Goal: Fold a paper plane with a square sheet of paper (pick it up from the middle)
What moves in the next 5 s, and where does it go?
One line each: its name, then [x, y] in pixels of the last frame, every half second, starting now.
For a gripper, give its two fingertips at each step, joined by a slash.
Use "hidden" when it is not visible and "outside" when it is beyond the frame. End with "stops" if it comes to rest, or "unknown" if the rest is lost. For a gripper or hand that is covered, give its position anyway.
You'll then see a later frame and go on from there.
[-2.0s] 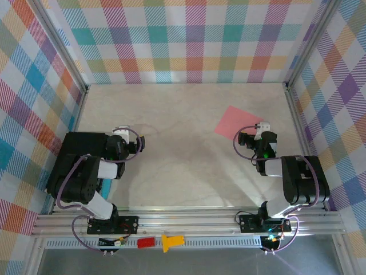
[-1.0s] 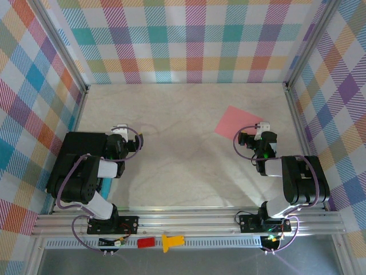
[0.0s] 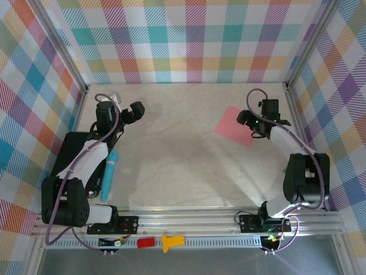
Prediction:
pink square sheet of paper: [239, 126] [239, 126] [238, 126] [222, 131] [205, 142] [194, 150] [188, 151] [182, 155] stops
robot's left gripper: [123, 111]/[140, 105] [148, 126]/[160, 119] [155, 134]/[167, 126] [155, 134]/[167, 126] [154, 134]/[166, 126] [157, 137]/[170, 129] [162, 140]/[176, 134] [161, 141]/[176, 136] [171, 144]/[189, 145] [177, 149]/[194, 153] [175, 151]/[192, 155]
robot's right gripper: [240, 118]/[253, 125] [233, 125]/[241, 131] [229, 131]/[237, 136] [208, 138]/[217, 142] [184, 157]/[194, 160] [200, 140]/[210, 144] [198, 144]/[208, 147] [189, 144]/[202, 147] [215, 138]/[233, 144] [221, 141]/[239, 149] [222, 143]/[239, 151]

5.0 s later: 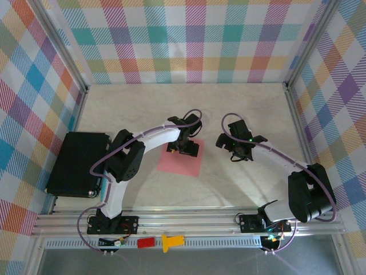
pink square sheet of paper: [181, 155] [181, 155] [181, 155] [179, 156] [179, 156] [179, 156] [188, 145] [195, 150] [193, 152] stops
robot's left gripper: [175, 151]/[192, 155] [175, 152]/[190, 156] [175, 152]/[190, 156] [173, 153]/[190, 156] [171, 156]/[187, 159] [172, 156]/[184, 158] [183, 147]/[188, 146] [191, 151]/[194, 150] [186, 155]/[189, 154] [185, 155]/[189, 154] [179, 156]/[189, 153]
robot's right gripper: [222, 143]/[239, 151] [221, 143]/[239, 152] [221, 143]/[239, 152] [221, 144]/[238, 152] [220, 144]/[238, 153] [220, 144]/[238, 153] [218, 141]/[234, 150] [209, 139]/[218, 145] [199, 149]/[200, 150] [197, 155]/[198, 155] [197, 155]/[198, 155]

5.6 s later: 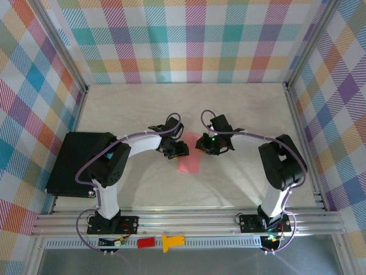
robot's left gripper: [178, 156]/[185, 155] [178, 156]/[184, 154] [178, 156]/[185, 154] [178, 156]/[185, 155] [178, 157]/[185, 155] [178, 157]/[185, 156] [178, 157]/[185, 156] [178, 157]/[185, 156] [178, 155]/[185, 154] [184, 145]/[188, 143] [189, 153]/[190, 153]
robot's right gripper: [196, 148]/[199, 150] [203, 149]/[205, 150] [204, 146]/[207, 148] [205, 146]/[207, 147] [204, 145]/[207, 147] [200, 148]/[203, 149] [196, 151]/[198, 152] [194, 153]/[195, 153] stops

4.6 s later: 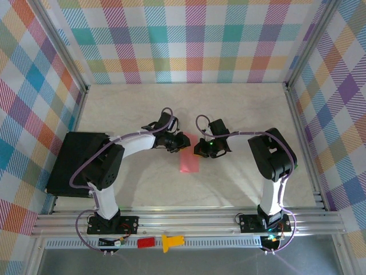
robot's left gripper: [187, 147]/[190, 145] [189, 154]/[190, 154] [187, 154]/[187, 154] [175, 149]/[175, 149] [187, 151]/[188, 150] [173, 146]/[173, 145] [188, 146]/[189, 146] [177, 143]/[177, 143] [189, 145]/[189, 145] [181, 141]/[182, 141] [176, 134]/[176, 134]

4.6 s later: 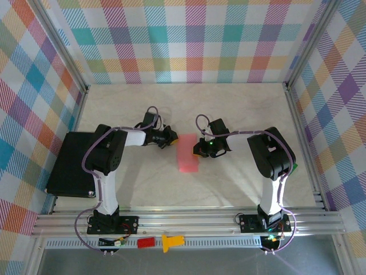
robot's left gripper: [177, 139]/[178, 139] [181, 134]/[181, 134] [180, 135]/[180, 134] [175, 131]/[175, 131] [185, 154]/[185, 154] [179, 157]/[179, 157] [184, 159]/[184, 159] [177, 163]/[177, 163] [182, 161]/[182, 161] [180, 166]/[180, 166] [170, 166]/[171, 165]

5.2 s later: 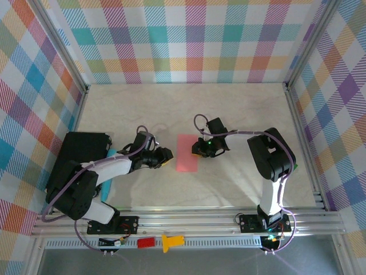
pink square sheet of paper: [188, 153] [192, 153] [193, 153] [193, 153] [193, 153] [193, 153] [193, 153] [193, 153] [194, 154] stops
robot's left gripper: [168, 159]/[172, 157] [166, 146]/[176, 142] [178, 145]/[191, 137] [186, 143]/[198, 136] [186, 145]/[195, 140] [185, 145]/[194, 140] [185, 145]/[194, 140] [185, 145]/[194, 140] [185, 145]/[193, 140] [186, 147]/[192, 144] [187, 148]/[193, 144]
robot's right gripper: [193, 153]/[194, 154] [198, 139]/[212, 143] [204, 142]/[220, 148] [205, 146]/[219, 154] [203, 152]/[211, 158] [201, 163]/[205, 167] [200, 167]/[204, 170] [201, 165]/[203, 166] [202, 165]/[202, 165] [202, 166]/[202, 166] [196, 160]/[196, 160]

